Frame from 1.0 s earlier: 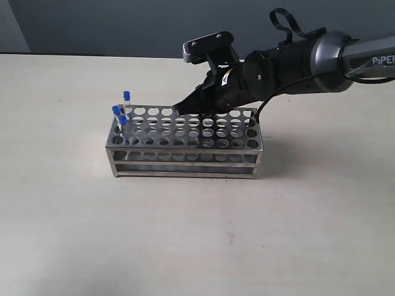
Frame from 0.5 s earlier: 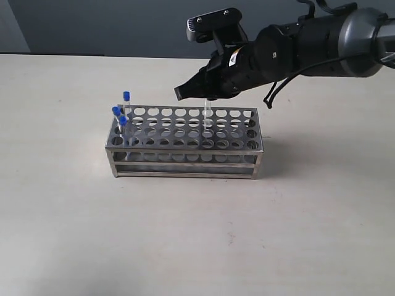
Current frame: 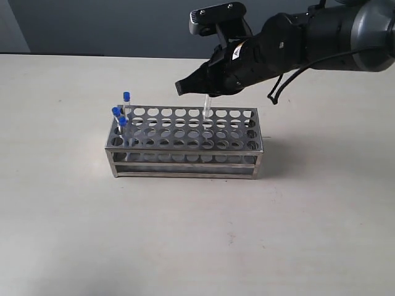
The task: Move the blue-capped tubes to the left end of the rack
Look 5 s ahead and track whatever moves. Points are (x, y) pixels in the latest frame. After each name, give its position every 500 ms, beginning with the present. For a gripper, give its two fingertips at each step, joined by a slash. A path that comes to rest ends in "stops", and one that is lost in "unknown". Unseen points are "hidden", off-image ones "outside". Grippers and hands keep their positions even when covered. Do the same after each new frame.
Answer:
blue-capped clear test tube: (207, 102) (180, 96) (121, 90) (117, 124) (121, 146) stops
robot's right gripper: (197, 89)/(204, 87) (169, 78)/(176, 74) (102, 69)/(110, 64) (97, 106)/(104, 100) (105, 136)/(112, 131) (98, 130)/(121, 114) (170, 41)/(178, 34) (261, 19)/(271, 13) outside outside outside

